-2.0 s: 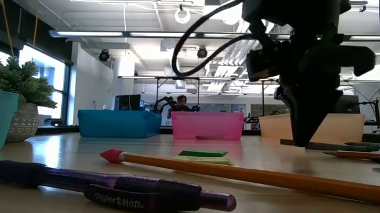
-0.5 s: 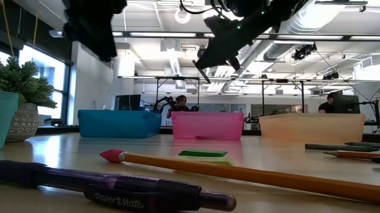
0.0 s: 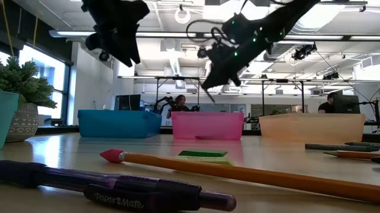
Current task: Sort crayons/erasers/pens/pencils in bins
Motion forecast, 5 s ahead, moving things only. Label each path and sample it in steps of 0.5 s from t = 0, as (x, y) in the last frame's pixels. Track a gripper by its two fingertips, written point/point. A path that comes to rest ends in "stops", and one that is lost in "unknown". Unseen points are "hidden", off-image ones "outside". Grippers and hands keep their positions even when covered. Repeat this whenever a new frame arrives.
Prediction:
dark gray crayon: (208, 93) (205, 116) hidden hidden hidden hidden hidden hidden hidden hidden hidden
robot's left gripper: (132, 66)/(138, 64) (132, 69)/(139, 67) (132, 71)/(138, 68) (131, 72)/(139, 67) (135, 65)/(140, 57) (133, 44)/(128, 27) (129, 45)/(115, 26) (141, 92)/(127, 84) (145, 141)/(129, 146) (146, 163)/(128, 176) (138, 172)/(132, 175)
robot's right gripper: (202, 87)/(202, 87) (204, 113)/(204, 113) (209, 123)/(210, 123) (209, 116)/(213, 118) (217, 79)/(221, 83) (222, 53)/(227, 60) (230, 38)/(237, 48) (238, 45)/(245, 54) (240, 46)/(246, 55) (240, 27)/(245, 40) outside/(256, 4)

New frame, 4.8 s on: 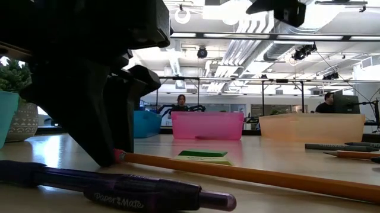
orange pencil with pink eraser cap: (246, 175) (237, 167) (255, 116) (273, 65) (281, 50) (285, 44) (290, 38) (297, 50) (302, 58) (299, 41) (300, 43)
robot's left gripper: (142, 169)/(130, 176) (130, 175)/(129, 176) (126, 159)/(124, 160) (195, 88)/(195, 87) (215, 68)/(216, 68) (226, 63)/(226, 62) (226, 64)/(228, 61) (205, 68)/(207, 62) (152, 72)/(149, 72) (129, 75)/(125, 77) (94, 105)/(88, 108)
robot's right gripper: outside/(247, 13) outside/(282, 6) outside outside/(321, 10) (358, 5)/(326, 37) (357, 24)/(339, 41) (356, 30)/(354, 32) (359, 37)/(359, 38) (355, 51)/(355, 51) (326, 38)/(326, 38) (317, 43)/(317, 43)

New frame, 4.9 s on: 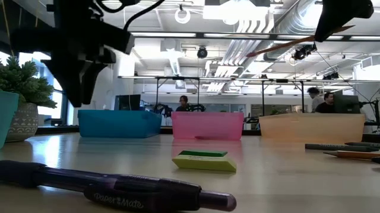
orange pencil with pink eraser cap: (300, 41) (297, 54) (294, 67) (292, 82) (294, 104) (294, 113) hidden hidden hidden hidden hidden
robot's left gripper: (92, 107)/(85, 110) (134, 79)/(134, 78) (163, 72)/(166, 69) (178, 61)/(183, 58) (176, 63)/(181, 60) (175, 63)/(180, 60) (163, 73)/(170, 70) (156, 67)/(162, 62) (136, 65)/(136, 60) (127, 54)/(125, 45) (125, 52)/(123, 42)
robot's right gripper: (318, 41)/(319, 41) (314, 50)/(314, 50) (320, 64)/(320, 64) (307, 77)/(307, 77) (306, 99)/(306, 99) (305, 108)/(306, 108) (303, 99)/(308, 99) (295, 77)/(299, 80) (306, 72)/(308, 76) (327, 97)/(330, 100) (346, 135)/(346, 133)

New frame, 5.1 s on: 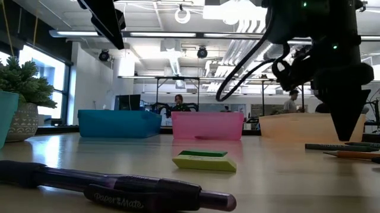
dark green crayon: (341, 148) (341, 148) (341, 148) (338, 145) (316, 123) (274, 62) (243, 35) (222, 36) (212, 50) (217, 84) (217, 110)
robot's left gripper: (124, 51)/(121, 41) (123, 50)/(119, 40) (100, 56)/(94, 46) (93, 75)/(87, 66) (116, 70)/(110, 57) (147, 44)/(145, 24) (184, 19)/outside (185, 34)/(191, 18) (176, 55)/(183, 45) (168, 65)/(176, 59) (163, 70)/(172, 64)
robot's right gripper: (345, 140)/(344, 138) (351, 156)/(349, 154) (347, 155)/(347, 155) (345, 150)/(345, 149) (325, 130)/(325, 130) (280, 65)/(280, 65) (233, 24)/(233, 24) (211, 32)/(211, 32) (215, 52)/(215, 52) (217, 91)/(217, 91) (219, 114)/(219, 114)

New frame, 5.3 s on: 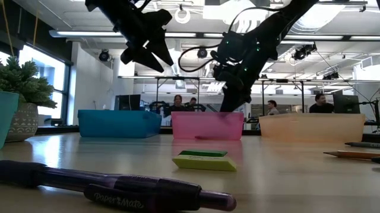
sharpened orange pencil: (357, 155) (357, 155) (357, 155) (357, 155) (357, 155) (357, 155) (357, 155) (357, 155) (357, 155) (355, 149) (353, 143)
robot's left gripper: (163, 70)/(172, 64) (163, 70)/(172, 64) (158, 75)/(165, 70) (147, 68)/(151, 62) (137, 63)/(140, 56) (134, 58)/(135, 48) (129, 53)/(129, 41) stops
robot's right gripper: (221, 116)/(221, 116) (220, 116)/(223, 117) (225, 94)/(228, 97) (251, 80)/(254, 86) (313, 73)/(315, 80) outside outside outside outside outside outside

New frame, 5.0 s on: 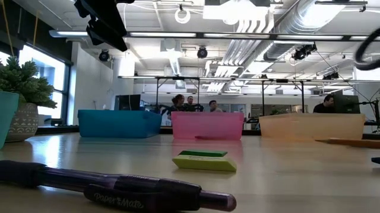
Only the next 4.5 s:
sharpened orange pencil: (353, 143) (326, 104) (299, 64) (289, 61) (290, 82) (292, 103) hidden hidden hidden hidden
robot's left gripper: (127, 52)/(127, 40) (130, 53)/(132, 43) (133, 52)/(134, 43) (156, 30)/(158, 19) (177, 16)/(182, 4) (200, 35)/(206, 27) (207, 70)/(211, 64) (200, 78)/(202, 70) (193, 93)/(190, 84) (195, 73)/(191, 61)
robot's right gripper: outside outside (322, 66)/(322, 66) (301, 65)/(301, 65) (312, 81)/(312, 81) (320, 103)/(320, 103) (324, 114)/(324, 114) (323, 118)/(325, 118) (320, 110)/(325, 111) (314, 87)/(321, 88)

